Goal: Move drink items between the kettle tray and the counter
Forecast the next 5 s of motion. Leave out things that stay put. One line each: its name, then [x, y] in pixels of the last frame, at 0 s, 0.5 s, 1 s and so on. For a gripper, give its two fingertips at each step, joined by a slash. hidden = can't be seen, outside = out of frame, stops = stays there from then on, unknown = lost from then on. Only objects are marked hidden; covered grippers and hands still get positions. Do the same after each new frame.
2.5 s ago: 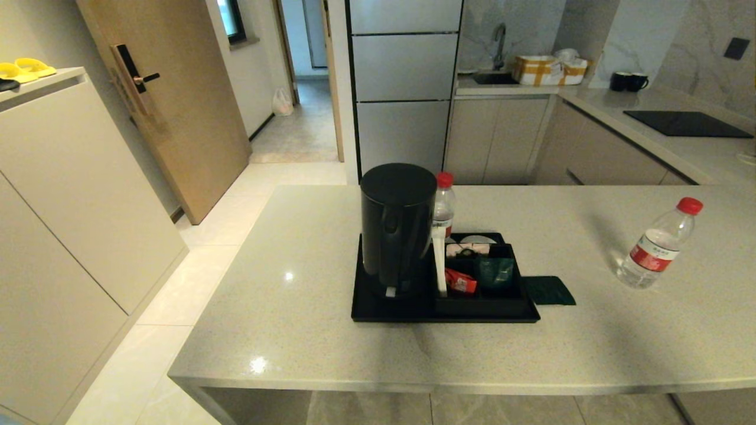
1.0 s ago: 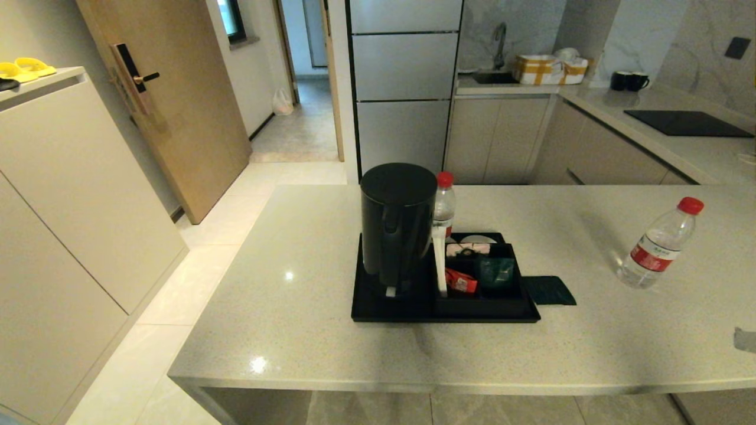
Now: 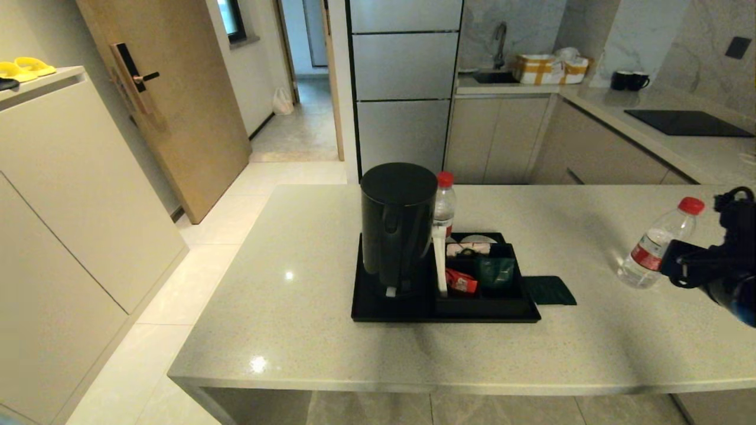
clear water bottle with red cap: [659, 244] [663, 244] [666, 243] [662, 238] [630, 221] [567, 181] [520, 182] [495, 202] [487, 207] stops
robot's right gripper: [655, 258]/[704, 272] [642, 236]/[699, 252] [643, 234]/[701, 249] [650, 243]/[681, 251] [625, 229]/[654, 234] [545, 180]/[573, 182] [504, 182]/[527, 183] [483, 199]/[505, 200] [475, 208]/[497, 208] [480, 214]/[502, 215] [476, 218]/[508, 219]

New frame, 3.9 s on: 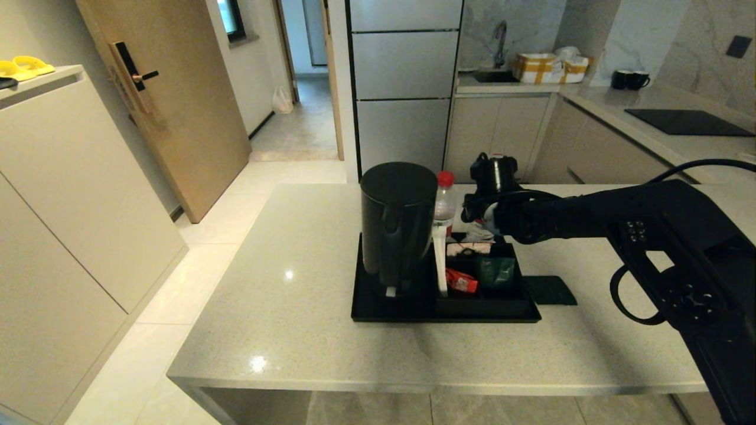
robot's right gripper: [475, 207]/[497, 207] [479, 213]/[501, 214] [478, 217]/[507, 218] [467, 220]/[508, 221] [468, 217]/[514, 218] [473, 219]/[522, 220] [484, 230]/[539, 230] [499, 240]/[562, 239] [595, 248]/[634, 252] [636, 294]/[638, 294] [607, 312]/[609, 313]

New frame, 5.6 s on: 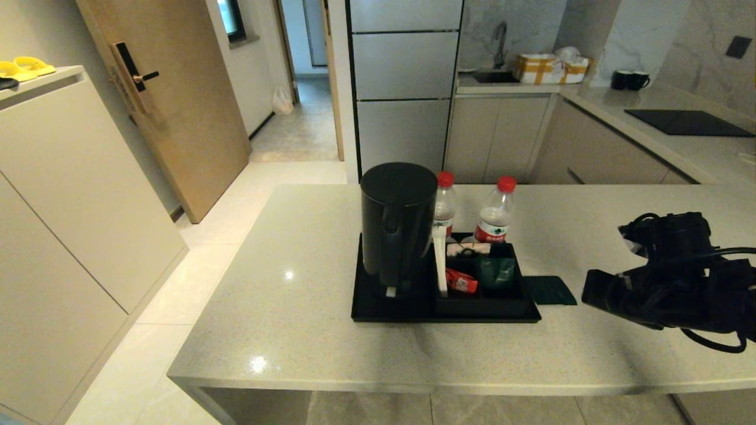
robot's right gripper: [579, 301]/[580, 302] [575, 309]/[576, 310] [566, 300]/[567, 301] [588, 297]/[589, 298] [580, 294]/[581, 295] [560, 279]/[577, 296] [553, 274]/[577, 299] [548, 281]/[576, 306] [548, 284]/[588, 302] [538, 272]/[584, 286] [528, 285]/[575, 295]

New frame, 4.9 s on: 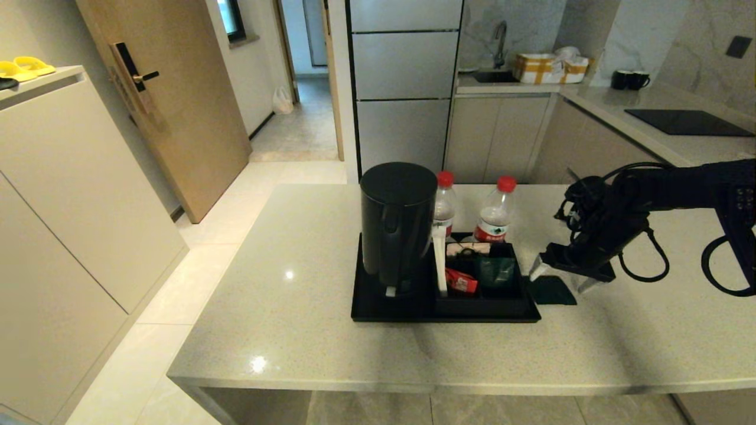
dark green tea packet: [548, 290] [548, 290] [548, 290] [551, 291] [553, 291] [556, 291] [560, 280] [564, 263] [568, 243] [546, 271] [519, 286]
robot's right gripper: [527, 282]/[574, 293] [529, 285]/[577, 296] [524, 283]/[571, 293] [522, 286]/[569, 294] [531, 292]/[568, 297] [547, 294]/[549, 294] [551, 282]/[553, 282] [567, 251]/[568, 251] [559, 237]/[560, 237] [535, 264]/[537, 264] [512, 276]/[514, 276]

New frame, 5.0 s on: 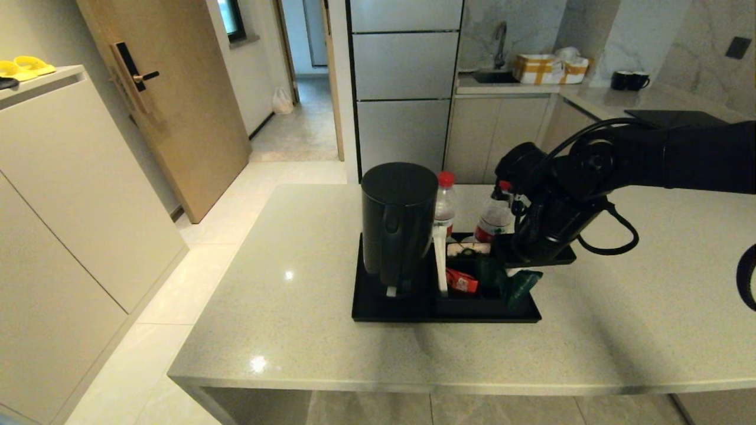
robot's right gripper: [512, 276]/[514, 276] [500, 274]/[502, 274] [484, 270]/[510, 269] [483, 261]/[525, 259] [491, 254]/[543, 253] [536, 241]/[584, 244] [721, 243]/[724, 244] outside outside outside outside

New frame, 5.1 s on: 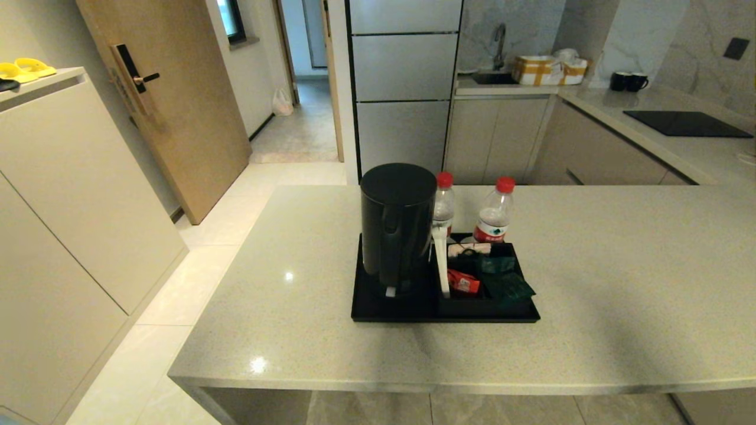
robot's right gripper: outside outside outside outside outside outside outside outside [716, 369]/[717, 370] [586, 261]/[587, 262] [502, 213]/[526, 218]

